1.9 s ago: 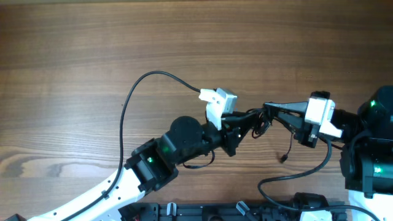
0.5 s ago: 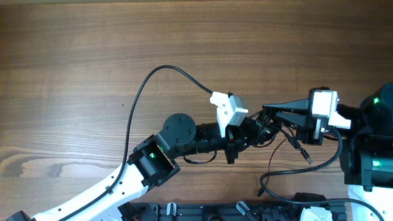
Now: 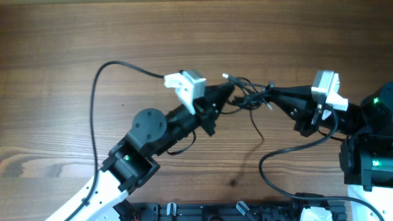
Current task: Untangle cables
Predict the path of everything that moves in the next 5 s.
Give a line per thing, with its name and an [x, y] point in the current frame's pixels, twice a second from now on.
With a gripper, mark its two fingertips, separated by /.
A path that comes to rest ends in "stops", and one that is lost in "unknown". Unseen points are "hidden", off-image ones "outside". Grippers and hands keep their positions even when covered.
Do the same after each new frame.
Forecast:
tangled black cables: [249, 102] [246, 66] [247, 69] [242, 91] [241, 114] [239, 109] [231, 98] [227, 96] [240, 99] stops
robot's left gripper: [233, 85]/[233, 85] [190, 65]/[190, 65] [172, 91]/[173, 91] [172, 91]/[206, 110] [201, 88]/[224, 112] [207, 92]/[207, 92] [151, 103]/[151, 103] [121, 125]/[121, 120] [127, 132]/[154, 112] [187, 83]/[219, 99] [229, 85]/[246, 101]
robot's right gripper: [266, 92]/[266, 91] [268, 72]/[269, 72] [268, 66]/[268, 66] [262, 80]/[262, 79] [260, 98]/[259, 98] [260, 92]/[260, 92] [260, 85]/[261, 85] stops

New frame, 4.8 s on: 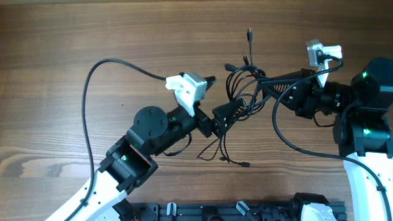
tangled black cables: [241, 102] [241, 96] [242, 95] [243, 98] [237, 99] [219, 79] [227, 82] [231, 79] [225, 83] [184, 68] [217, 92]
robot's left gripper: [216, 79]/[241, 100] [219, 74]/[233, 81] [207, 86]/[226, 106] [235, 91]/[249, 113] [243, 98]/[243, 98] [217, 68]/[217, 68] [232, 77]/[232, 77] [233, 74]/[233, 74] [222, 69]/[222, 69] [175, 56]/[175, 56] [214, 78]/[215, 79]
robot's right gripper: [261, 85]/[261, 84] [261, 86]/[261, 86] [263, 80]/[263, 79] [262, 91]/[262, 90] [264, 102]/[261, 80] [260, 101]/[257, 77] [249, 104]/[244, 81] [236, 105]/[233, 93] [233, 97]/[233, 97] [235, 112]/[230, 91] [236, 67]/[246, 58]

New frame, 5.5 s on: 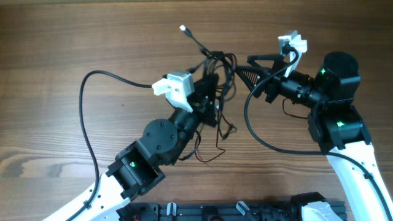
tangled black cables: [216, 90] [223, 93] [232, 96] [230, 97] [211, 93] [201, 91] [209, 88] [212, 84] [216, 80] [207, 75] [178, 69]
robot's left gripper: [214, 74]/[215, 74] [225, 81]/[225, 81] [233, 83]/[234, 83] [245, 95]/[245, 95] [192, 92]/[192, 92] [184, 88]/[184, 88] [211, 79]/[211, 79] [241, 88]/[241, 88] [243, 88]/[243, 88] [189, 77]/[189, 77] [149, 56]/[150, 57]
robot's right gripper: [236, 69]/[248, 60] [236, 68]/[247, 58] [236, 72]/[247, 64] [253, 61]/[271, 56] [282, 52]/[301, 49] [267, 62]/[291, 50] [257, 95]/[261, 73] [256, 87]/[267, 70] [272, 66]/[300, 63] [307, 62]/[341, 70] [304, 63]/[338, 67]

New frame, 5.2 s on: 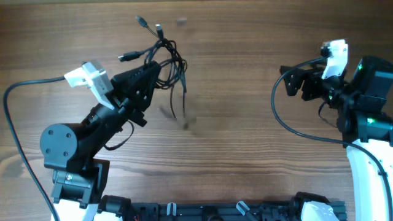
tangled black cables: [167, 66] [202, 78] [225, 82] [226, 86] [220, 95] [233, 104] [239, 111] [240, 117] [241, 123] [239, 116] [240, 115]
robot's left gripper: [158, 64]/[158, 64] [209, 71]/[209, 71] [240, 76]/[240, 77] [223, 78]/[223, 78] [228, 97]/[228, 97] [247, 114]/[248, 115] [207, 71]/[244, 99] [230, 93]/[253, 131] [234, 88]/[253, 117] [240, 100]/[241, 100] [244, 101]/[244, 101]
robot's right gripper: [281, 69]/[309, 63] [267, 87]/[288, 70] [257, 96]/[285, 82] [281, 79]/[315, 85] [252, 89]/[277, 67] [248, 109]/[256, 87] [251, 107]/[251, 106] [258, 111]/[258, 111] [255, 118]/[256, 117] [252, 118]/[272, 103] [259, 102]/[259, 101]

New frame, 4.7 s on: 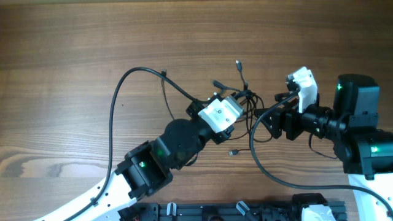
tangled black cables: [238, 112] [241, 118] [238, 109] [238, 107] [237, 109] [226, 97] [228, 105] [230, 114] [229, 121] [226, 124] [214, 134]
robot's left gripper: [235, 95]/[236, 95] [240, 96]/[240, 96] [216, 76]/[216, 76] [244, 95]/[244, 95] [235, 85]/[236, 85] [208, 69]/[208, 69] [246, 101]/[246, 101] [235, 86]/[260, 121] [196, 92]/[227, 118] [191, 81]/[221, 106] [199, 78]/[203, 80]
robot's right gripper: [255, 111]/[275, 98] [256, 116]/[256, 115] [252, 114]/[267, 99] [248, 110]/[260, 92] [250, 106]/[250, 106] [261, 96]/[270, 92] [246, 109]/[254, 91] [252, 99]/[252, 99] [247, 100]/[247, 99] [245, 108]/[245, 108] [249, 97]/[268, 82]

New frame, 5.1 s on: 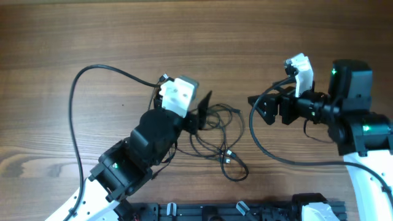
tangled black cables: [212, 136] [205, 136] [205, 136] [205, 136] [217, 104] [233, 68] [238, 99] [223, 104] [223, 104] [226, 104] [227, 101]
robot's left gripper: [186, 79]/[210, 91] [130, 100]/[163, 90] [129, 106]/[162, 95] [101, 120]/[133, 108] [100, 121]/[132, 110] [100, 121]/[132, 110] [100, 121]/[132, 110] [100, 122]/[132, 110] [100, 126]/[132, 115] stops
robot's right gripper: [250, 99]/[273, 86] [229, 111]/[249, 104] [213, 119]/[231, 114] [217, 125]/[221, 124] [213, 106]/[213, 106] [254, 23]/[254, 22] [252, 85]/[253, 85] [252, 121]/[254, 119] [232, 98]/[260, 86] [249, 94]/[268, 81] [254, 96]/[254, 95]

